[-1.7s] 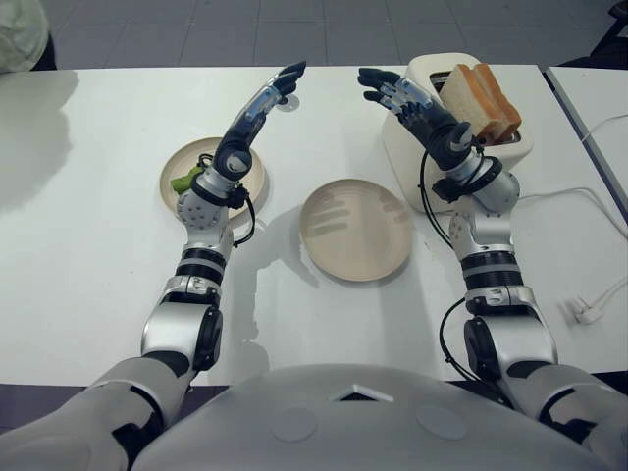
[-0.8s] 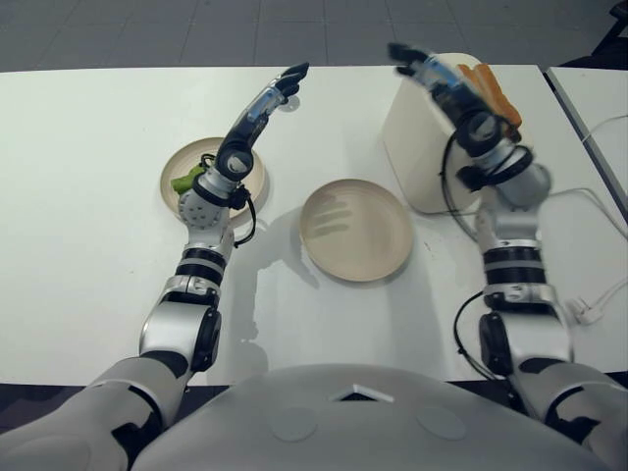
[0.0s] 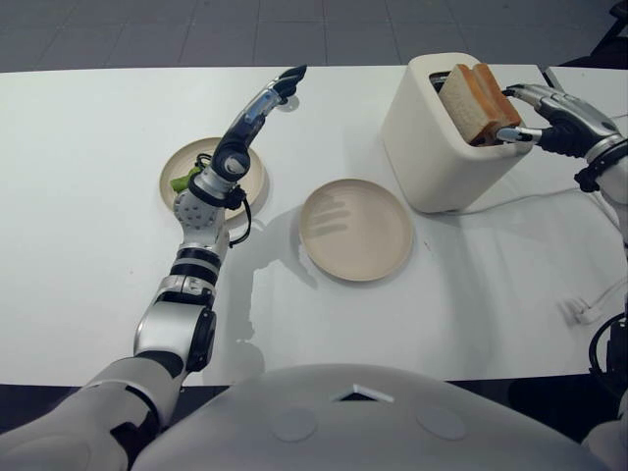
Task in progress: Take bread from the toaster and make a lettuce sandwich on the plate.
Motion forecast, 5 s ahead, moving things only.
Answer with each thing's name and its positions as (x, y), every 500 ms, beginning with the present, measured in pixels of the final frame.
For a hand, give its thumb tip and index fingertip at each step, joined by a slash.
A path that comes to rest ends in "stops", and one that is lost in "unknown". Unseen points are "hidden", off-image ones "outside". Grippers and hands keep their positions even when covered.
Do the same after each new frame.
slice of bread: (485, 111) (497, 83) (508, 56) (459, 118) (368, 238) (354, 237) stops
green lettuce leaf: (204, 178) (204, 178) (204, 178) (207, 178) (211, 179) (228, 175) (271, 180) (314, 196) (345, 219) (357, 228) (357, 228)
beige plate: (212, 180) (212, 180) (212, 180) (212, 179) (212, 178) (234, 174) (242, 176) stops
left robot hand: (239, 168)/(306, 66) (244, 170)/(309, 71) (248, 172)/(312, 76) (235, 176)/(268, 106) (209, 181)/(192, 153) (220, 183)/(211, 162) (243, 181)/(244, 164) (282, 194)/(288, 170) (321, 219)/(332, 185) (333, 228)/(349, 182) (329, 228)/(348, 175)
right robot hand: (498, 134)/(503, 92) (517, 88)/(525, 63) (537, 41)/(547, 33) (474, 95)/(479, 88) (357, 217)/(352, 198) (346, 210)/(349, 194) (376, 197)/(357, 173) (422, 168)/(389, 130) (465, 133)/(440, 80) (468, 130)/(461, 77) (464, 131)/(478, 95)

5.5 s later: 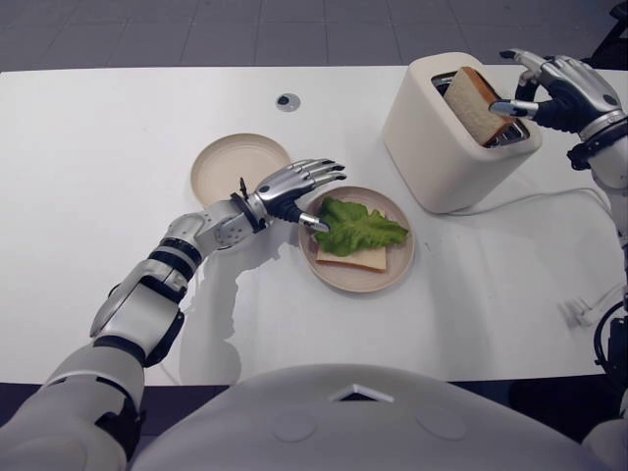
slice of bread: (351, 236) (351, 236) (351, 236) (351, 236) (351, 236) (348, 233) (340, 221) (334, 215) (329, 210) (325, 182) (322, 155)
slice of bread: (475, 111) (470, 111) (452, 122) (422, 150) (357, 225) (344, 219) (332, 213) (326, 206) (321, 199) (317, 172) (313, 145)
green lettuce leaf: (357, 228) (357, 228) (357, 228) (357, 228) (357, 227) (353, 223) (338, 208) (333, 203) (328, 197) (322, 170) (317, 143)
beige plate: (242, 176) (242, 176) (242, 176) (242, 176) (242, 176) (242, 176) (240, 176) (239, 175) (237, 175) (227, 169) (216, 164)
beige plate: (356, 239) (356, 239) (356, 239) (356, 239) (356, 239) (353, 235) (344, 226) (338, 221) (333, 216) (328, 186) (324, 157)
left robot hand: (329, 229)/(346, 177) (328, 230)/(345, 179) (306, 202)/(328, 142) (279, 188)/(315, 116) (252, 227)/(330, 147) (300, 266)/(363, 229) (312, 270)/(351, 237) (299, 279)/(326, 261) (286, 288)/(300, 285) (230, 225)/(259, 182) (173, 161)/(218, 78)
right robot hand: (490, 107)/(516, 99) (479, 127)/(495, 96) (461, 112)/(478, 89) (427, 120)/(440, 103) (343, 199)/(341, 183) (332, 187)/(328, 175) (343, 164)/(323, 164) (363, 227)/(346, 229) (383, 290)/(369, 293) (418, 214)/(384, 182) (453, 137)/(400, 71)

